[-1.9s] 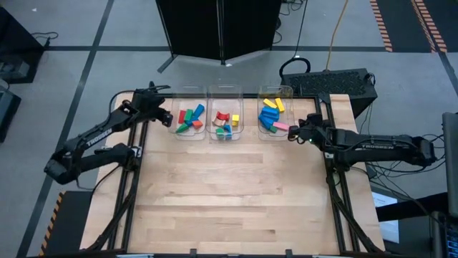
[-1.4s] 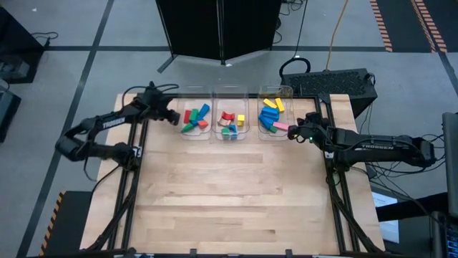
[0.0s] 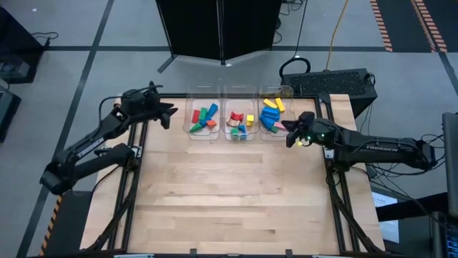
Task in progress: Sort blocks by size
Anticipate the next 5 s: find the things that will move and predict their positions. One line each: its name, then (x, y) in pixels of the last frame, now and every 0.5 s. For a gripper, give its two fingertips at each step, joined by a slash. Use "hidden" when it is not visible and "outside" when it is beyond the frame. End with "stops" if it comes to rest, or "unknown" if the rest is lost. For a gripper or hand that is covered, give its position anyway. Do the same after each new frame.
robot's left gripper: (174, 106)/(178, 109) (179, 114)/(180, 120) (183, 127)/(183, 134) (191, 140)/(190, 148) (206, 151)/(206, 159) (213, 145)/(213, 152) (209, 156)/(209, 156) (192, 146)/(192, 146) (190, 151)/(190, 151) (191, 147)/(191, 147) (189, 146)/(189, 146)
robot's right gripper: (282, 122)/(282, 122) (275, 130)/(275, 130) (269, 145)/(269, 145) (265, 145)/(265, 145) (267, 149)/(267, 149) (277, 149)/(277, 149) (286, 160)/(286, 160) (287, 158)/(287, 158) (289, 157)/(289, 157) (289, 147)/(289, 147) (292, 148)/(292, 148)

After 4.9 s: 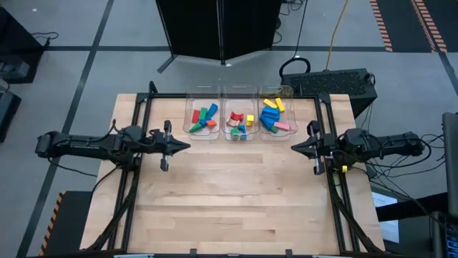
robot's left gripper: (190, 146)/(190, 146) (184, 148)/(184, 148) (183, 149)/(183, 149) (183, 150)/(183, 150) (184, 151)/(184, 151) (180, 150)/(180, 150) (179, 154)/(179, 154) (179, 154)/(179, 154) (180, 152)/(180, 152) (182, 153)/(182, 153) (184, 155)/(184, 155)
robot's right gripper: (292, 148)/(292, 148) (290, 151)/(290, 151) (287, 154)/(287, 154) (285, 156)/(285, 156) (285, 153)/(285, 153) (284, 153)/(284, 153) (285, 152)/(285, 152) (289, 151)/(289, 151) (288, 153)/(288, 153) (285, 155)/(285, 155) (285, 157)/(285, 157)

